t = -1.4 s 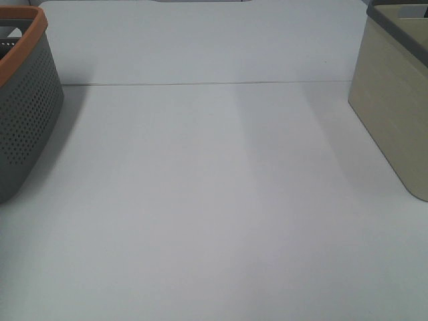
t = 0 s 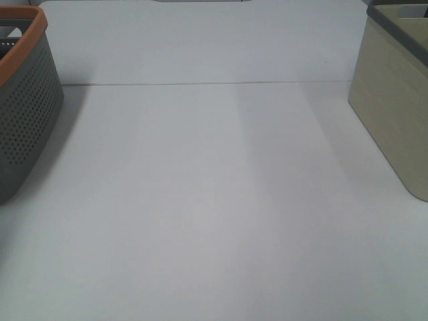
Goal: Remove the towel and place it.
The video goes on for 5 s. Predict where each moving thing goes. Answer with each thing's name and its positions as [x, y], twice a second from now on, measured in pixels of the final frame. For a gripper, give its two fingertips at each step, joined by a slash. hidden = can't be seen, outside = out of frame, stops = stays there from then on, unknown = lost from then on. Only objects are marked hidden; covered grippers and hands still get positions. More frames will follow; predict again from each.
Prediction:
dark navy towel: hidden hidden hidden hidden hidden [51, 33] [144, 43] [191, 54] [184, 67] [182, 65] [183, 59]
right gripper: outside outside outside outside outside outside outside outside [391, 130]/[389, 142] [363, 89]/[360, 101] [321, 54]/[318, 66]

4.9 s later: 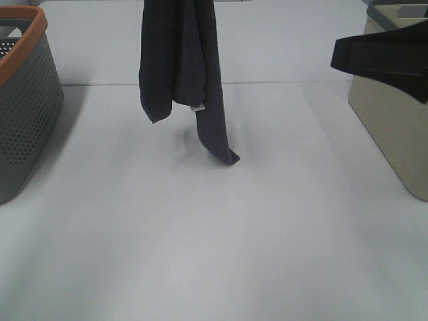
dark navy towel: [183, 59] [183, 60] [185, 65] [185, 65] [186, 67] [187, 70] [186, 68] [186, 71] [186, 72] stops
right gripper: [335, 47]/[332, 60] [280, 70]/[279, 80] [195, 93]/[195, 101] [178, 88]/[179, 95] [173, 79]/[174, 86] [169, 68]/[171, 76] [171, 103]/[174, 110] [181, 87]/[183, 95] [203, 84]/[205, 92] [190, 70]/[192, 77] [184, 96]/[186, 103]

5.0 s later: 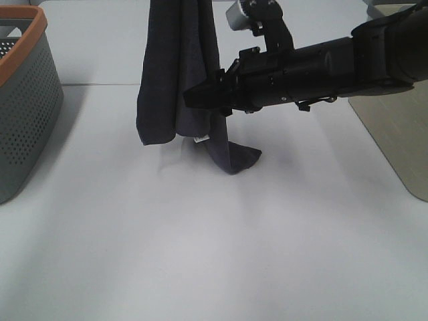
dark navy towel: [183, 74] [183, 74] [184, 76] [186, 82] [195, 77] [199, 69] [196, 56] [200, 42] [201, 77] [201, 109] [198, 136]
left gripper: outside outside outside outside outside outside outside outside [139, 63]/[143, 61] [121, 119]/[126, 117] [102, 162]/[108, 160]
right gripper: [184, 96]/[186, 103] [175, 114]/[177, 121] [181, 128]/[183, 135] [200, 136]/[204, 143] [255, 93]/[259, 99] [287, 48]/[295, 54] [274, 31]/[286, 37] outside [270, 83]/[276, 88] [282, 135]/[289, 138] [286, 179]/[293, 181]

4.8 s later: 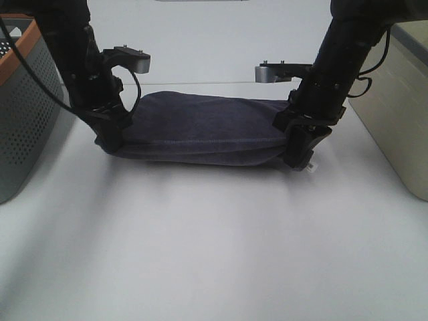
dark navy towel: [201, 128] [194, 147] [191, 162] [193, 168] stops
left gripper: [110, 152]/[116, 150] [91, 177]/[97, 175] [86, 188]/[94, 188] [75, 161]/[110, 178] [80, 117]/[124, 128] [59, 55]/[110, 64] outside outside outside outside outside
right gripper: [290, 166]/[296, 169] [281, 197]/[289, 199] [276, 208]/[285, 210] [267, 176]/[301, 183] [273, 96]/[311, 102] [312, 23]/[358, 27] outside outside outside outside outside

